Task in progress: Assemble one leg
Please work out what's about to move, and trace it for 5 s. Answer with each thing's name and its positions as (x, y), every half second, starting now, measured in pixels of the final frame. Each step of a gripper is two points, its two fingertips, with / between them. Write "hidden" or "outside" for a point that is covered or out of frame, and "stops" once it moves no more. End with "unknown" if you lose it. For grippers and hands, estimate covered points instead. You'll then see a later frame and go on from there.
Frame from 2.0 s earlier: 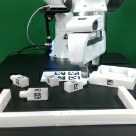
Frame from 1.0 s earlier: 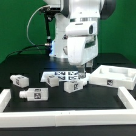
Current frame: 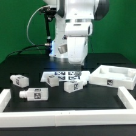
white table leg: (75, 85) (75, 85) (75, 85) (75, 85) (76, 86) (74, 75) (69, 69) (74, 76) stops
gripper: (78, 75)/(80, 71) (79, 77)/(77, 72) (82, 80)/(77, 75) (73, 90)/(70, 84) (73, 89)/(71, 85) (70, 75)/(68, 73) (67, 73)/(65, 70) (73, 79)/(69, 76) (74, 80)/(67, 76) (72, 69)/(69, 64) (78, 68)/(82, 64)

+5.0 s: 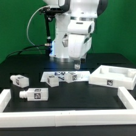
white square tabletop: (115, 77) (115, 77) (115, 77) (115, 77) (114, 75) (112, 66) (111, 61) (106, 69) (100, 77) (97, 83) (97, 88)
gripper: (78, 68)/(82, 64) (90, 68)/(95, 63) (113, 80)/(116, 74) (103, 87)/(107, 80) (105, 83)/(105, 83) (92, 66)/(93, 65) (89, 62)/(90, 62) (76, 68)/(78, 68) (74, 70)/(75, 70) (69, 80)/(71, 80) (65, 86)/(67, 86)

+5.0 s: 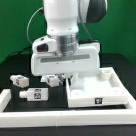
white square tabletop: (97, 88) (99, 100) (100, 101) stops
gripper: (65, 86)/(67, 86) (68, 98)/(70, 98) (68, 99)/(70, 99) (68, 100)/(70, 100) (65, 87)/(80, 86) (65, 80)/(86, 78) (61, 73)/(81, 71) (57, 75)/(74, 71) (42, 74)/(60, 70) (43, 77)/(60, 73) (44, 79)/(61, 75)

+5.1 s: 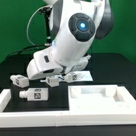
white table leg: (52, 80) (52, 80) (52, 80) (52, 80) (51, 80) (52, 76) (57, 69) (70, 66) (84, 63) (105, 59) (111, 62)
gripper: (44, 79)/(61, 75) (44, 76)/(60, 74) (45, 80)/(61, 78) (43, 81)/(59, 79) (46, 81)/(56, 80) (51, 72)/(59, 71) (51, 72)/(59, 71) (80, 58)/(89, 56) (78, 59)/(87, 58) (100, 53)/(110, 52) (105, 56)/(115, 55)

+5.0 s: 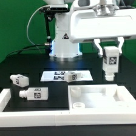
white table leg: (111, 62) (121, 78) (120, 84) (123, 88) (123, 91) (123, 91) (123, 91) (123, 91) (123, 91) (125, 91) (123, 92)
gripper: (105, 56)/(115, 55) (115, 72)/(125, 71) (115, 78)/(125, 77) (118, 82)/(128, 81) (118, 86)/(128, 85) (118, 86)/(128, 85) (114, 84)/outside (110, 86)/(135, 82) (115, 86)/outside (119, 85)/(132, 84) (119, 87)/(130, 88)

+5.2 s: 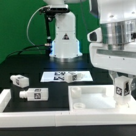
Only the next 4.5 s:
gripper: (120, 86)/(128, 89) (112, 86)/(133, 90) (110, 87)/outside (111, 87)/(132, 85) (116, 87)/(128, 86) (116, 86)/(124, 88) (116, 85)/(124, 88) (113, 81)/outside (112, 85)/outside (118, 85)/(129, 85)

